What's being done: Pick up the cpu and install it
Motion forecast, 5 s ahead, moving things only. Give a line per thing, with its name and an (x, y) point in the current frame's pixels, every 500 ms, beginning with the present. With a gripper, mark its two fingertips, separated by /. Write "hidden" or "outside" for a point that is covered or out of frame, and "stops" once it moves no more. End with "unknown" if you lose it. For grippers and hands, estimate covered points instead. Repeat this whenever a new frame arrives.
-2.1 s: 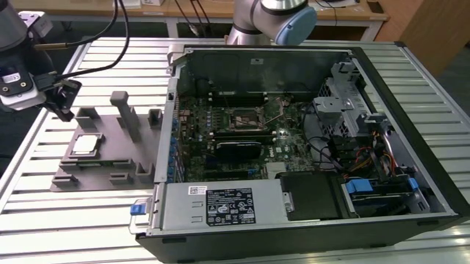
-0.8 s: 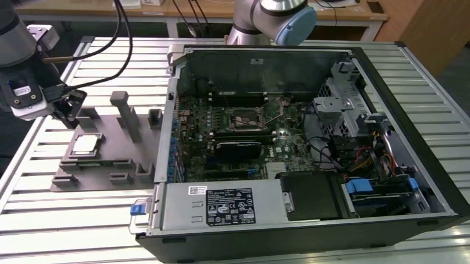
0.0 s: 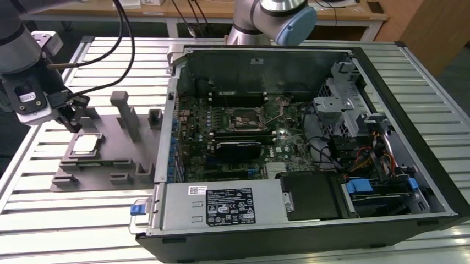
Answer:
gripper: (79, 133)/(79, 133) (81, 137)/(81, 137) (84, 140)/(83, 140) (85, 142)/(85, 142) (86, 143)/(86, 143) (87, 143)/(85, 143) (91, 143)/(81, 143) (94, 143)/(76, 143) (98, 143)/(72, 142) stops

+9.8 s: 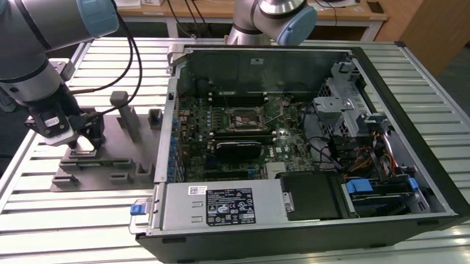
silver square CPU: (85, 144) (85, 144) (83, 142) (81, 140) (78, 137) (76, 134) (74, 130) (72, 127) (69, 123) (66, 119) (62, 114)
gripper: (99, 148)/(79, 148) (99, 148)/(79, 148) (97, 146)/(77, 146) (95, 143)/(75, 144) (93, 140)/(73, 141) (92, 138)/(70, 138) (89, 134)/(68, 134) (88, 131)/(65, 131) (86, 128)/(64, 129) (83, 124)/(60, 124) (79, 118)/(56, 119)

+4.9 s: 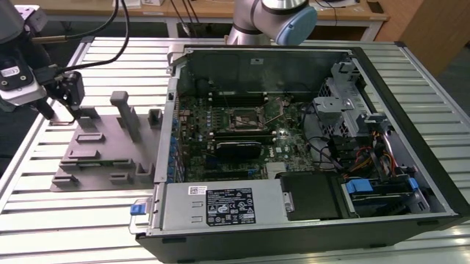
silver square CPU: (63, 115) (59, 110) (55, 104) (50, 97) (45, 90) (40, 85) (37, 79) (37, 77) (39, 77) (45, 77) (52, 77)
gripper: (80, 119)/(57, 120) (76, 114)/(53, 114) (73, 109)/(48, 109) (69, 102)/(44, 103) (65, 96)/(39, 96) (61, 90)/(34, 90) (58, 84)/(30, 84) (57, 83)/(30, 84) (60, 83)/(33, 84) (66, 83)/(39, 83) (73, 83)/(46, 83)

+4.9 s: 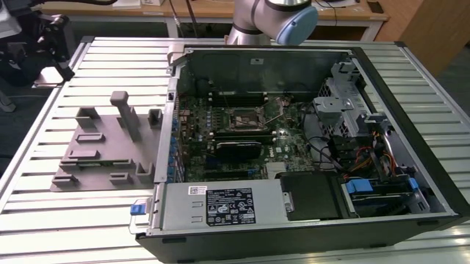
silver square CPU: (50, 77) (58, 76) (67, 76) (76, 76) (84, 76) (93, 76) (101, 76) (110, 76) (119, 76) (127, 76) (135, 76)
gripper: (72, 83)/(45, 83) (79, 83)/(52, 83) (87, 83)/(60, 83) (95, 83)/(68, 83) (103, 83)/(76, 83) (112, 83)/(85, 83) (120, 83)/(94, 83) (129, 83)/(103, 83) (137, 83)/(111, 83) (145, 83)/(119, 83) (153, 83)/(127, 83)

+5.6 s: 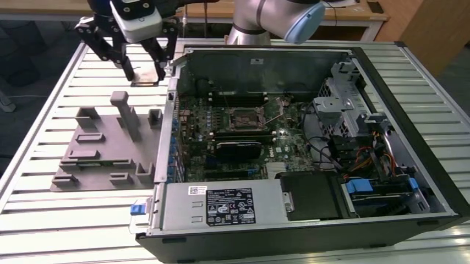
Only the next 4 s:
silver square CPU: (145, 76) (154, 76) (163, 76) (172, 76) (183, 76) (193, 76) (200, 77) (208, 78) (217, 80)
gripper: (162, 83)/(137, 83) (171, 82)/(145, 83) (180, 82)/(154, 83) (189, 82)/(163, 83) (197, 83)/(172, 83) (207, 83)/(182, 83) (214, 84)/(189, 84) (222, 85)/(198, 85) (231, 87)/(207, 87)

